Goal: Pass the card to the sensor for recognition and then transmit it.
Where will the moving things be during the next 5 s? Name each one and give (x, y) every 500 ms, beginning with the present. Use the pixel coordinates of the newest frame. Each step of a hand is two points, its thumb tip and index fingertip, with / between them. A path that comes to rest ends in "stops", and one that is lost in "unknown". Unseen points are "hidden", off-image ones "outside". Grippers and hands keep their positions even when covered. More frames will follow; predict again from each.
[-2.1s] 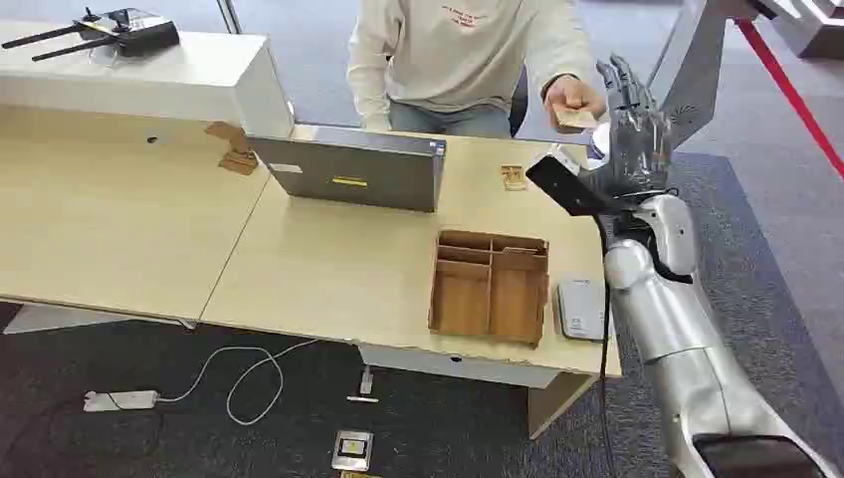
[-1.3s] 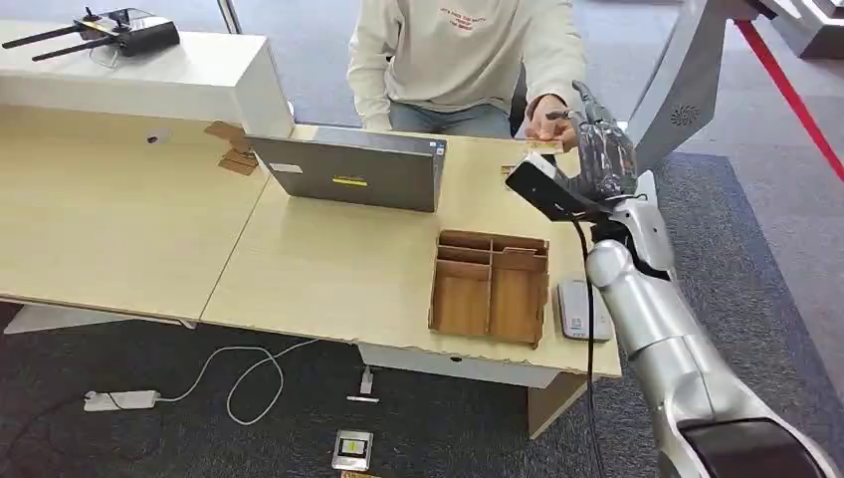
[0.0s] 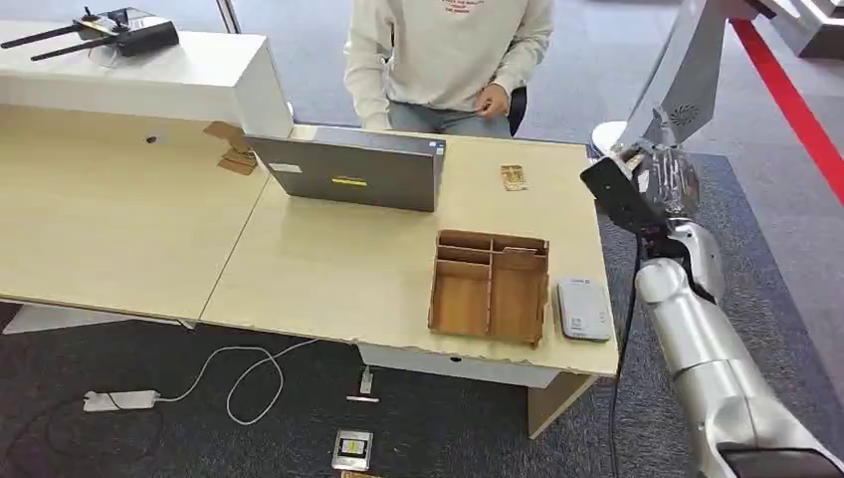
orange printed card: (629, 162) (655, 235) (648, 260) (612, 271) (606, 280) (600, 290) (603, 296) (615, 290) (634, 264) (637, 216) (623, 173)
robot hand: (624, 166)/(626, 154) (651, 240)/(654, 228) (644, 264)/(645, 252) (611, 275)/(611, 260) (606, 284)/(606, 270) (601, 293)/(601, 279) (605, 299)/(605, 287) (616, 292)/(618, 280) (637, 267)/(638, 255) (647, 219)/(650, 208) (629, 180)/(631, 167)
human hand on the right: (479, 107)/(481, 115) (467, 107)/(471, 116) (463, 112)/(466, 123) (463, 112)/(466, 123) (462, 112)/(465, 123) (460, 112)/(464, 123) (460, 113)/(464, 124) (460, 113)/(464, 124) (460, 112)/(464, 123) (552, 73)/(561, 81) (596, 88)/(612, 89)

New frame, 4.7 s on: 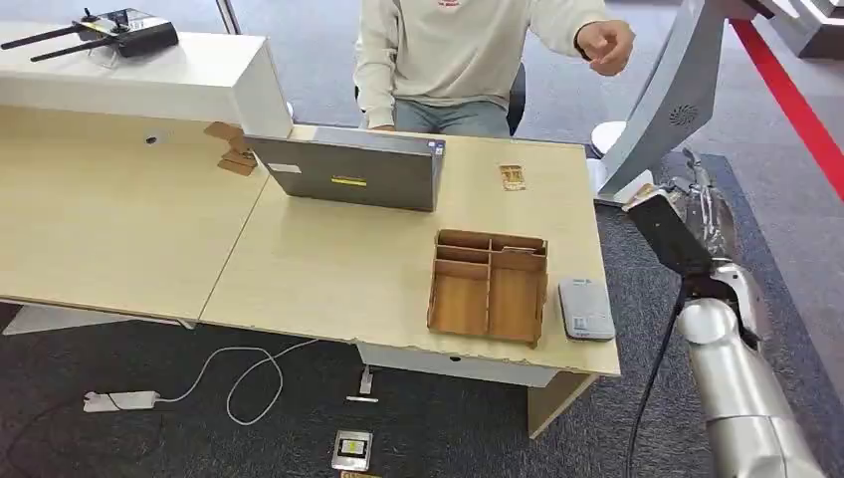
orange printed card: (641, 199) (611, 155) (588, 147) (579, 154) (548, 160) (515, 166) stops
robot hand: (651, 205)/(654, 193) (615, 163)/(615, 149) (591, 157)/(593, 143) (580, 166)/(583, 150) (578, 169)/(589, 130) (604, 171)/(633, 113) (644, 183)/(691, 124) (600, 232)/(655, 158) (561, 224)/(583, 153) (532, 229)/(548, 158) (519, 233)/(531, 165)
human hand on the right: (601, 61)/(616, 66) (592, 106)/(610, 105) (577, 138)/(594, 134) (570, 147)/(585, 143) (546, 149)/(557, 151) (514, 139)/(520, 146) (495, 120)/(501, 127) (487, 137)/(494, 143) (493, 140)/(501, 145) outside outside

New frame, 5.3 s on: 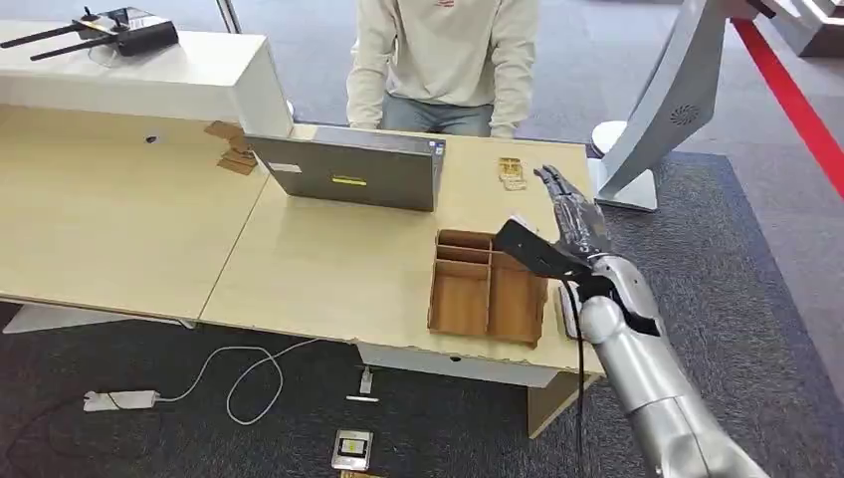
robot hand: (524, 234)/(535, 172) (535, 243)/(546, 184) (527, 245)/(537, 183) (514, 252)/(524, 191) (508, 256)/(518, 200) (506, 259)/(516, 206) (505, 260)/(516, 209) (503, 259)/(509, 217) (516, 239)/(517, 209) (538, 208)/(538, 187) (553, 183)/(553, 168)

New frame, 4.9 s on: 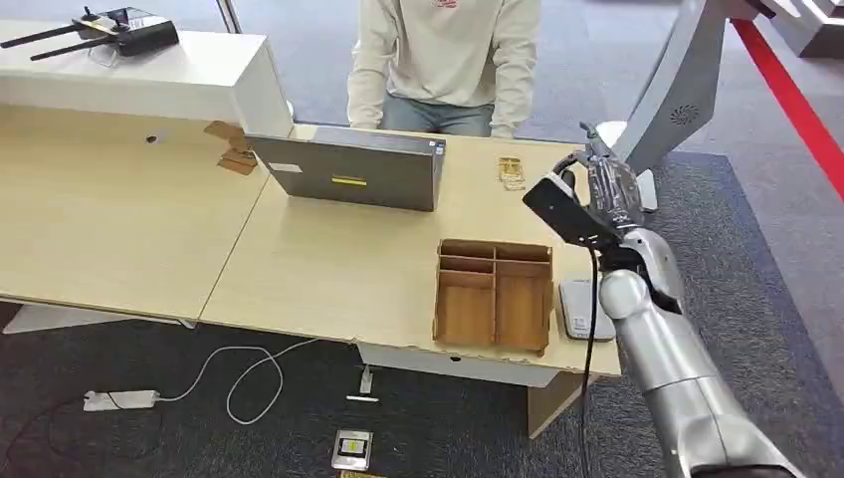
tan printed card: (555, 177) (542, 170) (529, 163) (517, 156) (510, 148) (503, 140) hidden hidden hidden hidden hidden
robot hand: (555, 184)/(555, 169) (545, 179)/(546, 165) (534, 175)/(536, 161) (548, 181)/(553, 167) (658, 228)/(673, 209) (767, 274)/(793, 251) outside outside outside outside outside
human hand on the left: outside outside outside outside outside (500, 127)/(512, 132) (508, 155)/(510, 166) (521, 202)/(508, 224) (530, 240)/(507, 269) (522, 243)/(509, 267) (517, 244)/(510, 265)

